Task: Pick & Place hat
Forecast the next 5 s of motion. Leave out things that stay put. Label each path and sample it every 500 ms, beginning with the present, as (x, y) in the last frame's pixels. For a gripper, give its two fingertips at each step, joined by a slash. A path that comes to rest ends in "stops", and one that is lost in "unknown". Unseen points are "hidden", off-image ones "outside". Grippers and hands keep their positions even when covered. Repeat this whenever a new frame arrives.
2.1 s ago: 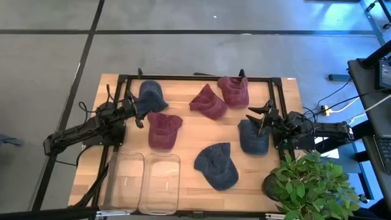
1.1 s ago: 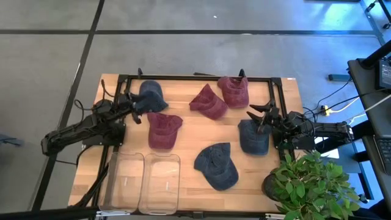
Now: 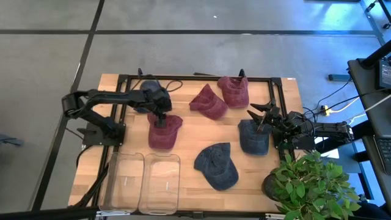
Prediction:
maroon cap: (164, 130) (164, 130) (164, 130) (169, 119) (167, 118) (146, 143) (135, 166) (127, 170) (126, 166) stops
robot's left gripper: (167, 113)/(167, 117) (168, 116)/(168, 119) (168, 118)/(168, 119) (166, 110)/(166, 111) (156, 114)/(156, 116) (131, 132)/(132, 134) (127, 158)/(128, 160) (118, 163)/(119, 164) (117, 157)/(118, 159) (118, 154)/(119, 159) (117, 145)/(121, 152)

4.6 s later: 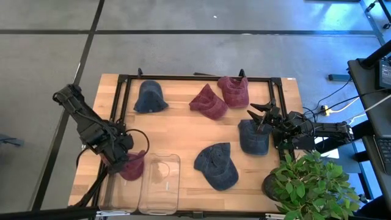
robot's left gripper: (118, 153)/(119, 158) (124, 141)/(128, 147) (152, 121)/(152, 130) (160, 113)/(159, 121) (167, 112)/(167, 120) (167, 110)/(167, 118) (166, 112)/(167, 119) stops
robot's right gripper: (247, 110)/(250, 104) (247, 111)/(250, 105) (247, 115)/(248, 109) (243, 118)/(243, 111) (235, 129)/(234, 122) (221, 138)/(221, 131) (214, 147)/(213, 140) (210, 148)/(209, 138) (212, 152)/(211, 143) (211, 149)/(211, 146) (210, 146)/(210, 144)

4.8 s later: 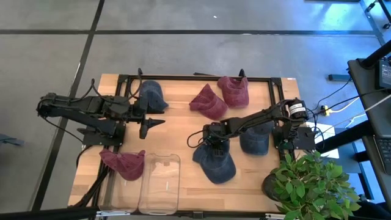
blue cap: (215, 161) (213, 156) (207, 142) (203, 134) (201, 134) (201, 133) (197, 132) (187, 138) (171, 153) (163, 161) (163, 163)
robot's left gripper: (165, 113)/(165, 121) (165, 113)/(165, 121) (168, 109)/(169, 116) (196, 113)/(196, 121) (205, 121)/(206, 128) (204, 123)/(204, 127) (201, 126)/(201, 126) (183, 131)/(183, 131) (164, 153)/(164, 153) (162, 159)/(162, 159) (162, 153)/(162, 153)
robot's right gripper: (211, 147)/(211, 146) (209, 143)/(209, 141) (210, 130)/(210, 129) (207, 126)/(208, 125) (205, 125)/(205, 124) (204, 125)/(205, 123) (204, 125)/(204, 120) (211, 111)/(216, 100) (217, 113)/(222, 103) stops

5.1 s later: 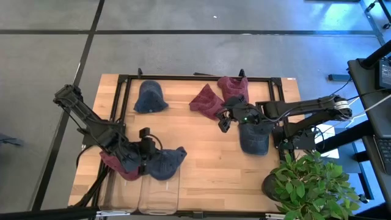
blue cap: (255, 136) (255, 136) (255, 136) (255, 136) (255, 136) (255, 136) (255, 136) (254, 136) (252, 134) (239, 126) (225, 120)
robot's left gripper: (162, 152)/(162, 153) (162, 150)/(162, 151) (161, 149)/(161, 153) (157, 138)/(157, 144) (165, 112)/(166, 117) (168, 97)/(170, 101) (173, 95)/(175, 100) (173, 93)/(175, 97) (173, 93)/(175, 97) (173, 93)/(176, 99) (193, 95)/(194, 101)
robot's right gripper: (214, 114)/(221, 105) (212, 116)/(219, 107) (212, 119)/(218, 110) (213, 118)/(220, 111) (234, 113)/(244, 109) (250, 116)/(260, 112) (255, 122)/(264, 118) (254, 125)/(260, 122) (254, 123)/(255, 122) (242, 117)/(242, 117) (222, 103)/(222, 103)

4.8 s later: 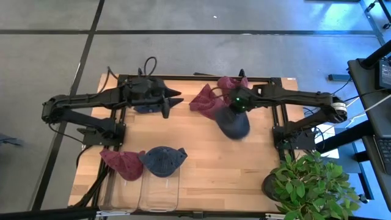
blue cap: (232, 122) (215, 117) (209, 119) (207, 117) (205, 116) (195, 127) (179, 147) (164, 166) stops
robot's left gripper: (182, 94)/(184, 99) (202, 98)/(203, 104) (206, 101)/(206, 107) (206, 105)/(206, 110) (205, 104)/(206, 105) (197, 101)/(197, 101) (168, 119)/(168, 119) (157, 165)/(157, 165) (164, 178)/(163, 178) (164, 166)/(164, 167) (164, 163)/(164, 167)
robot's right gripper: (229, 109)/(229, 109) (216, 103)/(216, 102) (209, 107)/(210, 106) (206, 105)/(207, 105) (206, 105)/(206, 104) (207, 103)/(210, 95) (216, 98)/(221, 89) (221, 104)/(226, 97) (220, 107)/(226, 100) stops

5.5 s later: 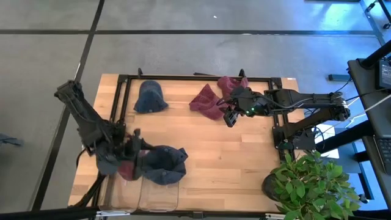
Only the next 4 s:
blue cap: (150, 98) (150, 98) (150, 98) (150, 98) (150, 98) (150, 98) (151, 99) (157, 100) (168, 105)
robot's left gripper: (159, 149)/(160, 157) (158, 114)/(161, 120) (150, 102)/(155, 106) (149, 105)/(153, 110) (150, 110)/(154, 114) (149, 111)/(152, 115) (151, 113)/(152, 114) (158, 110)/(159, 111) (166, 102)/(167, 103)
robot's right gripper: (220, 109)/(226, 102) (216, 110)/(222, 103) (210, 93)/(215, 85) (211, 87)/(215, 79) (211, 88)/(215, 80) (212, 89)/(215, 81) (212, 89)/(216, 81) (211, 92)/(214, 85) (203, 100)/(204, 91)

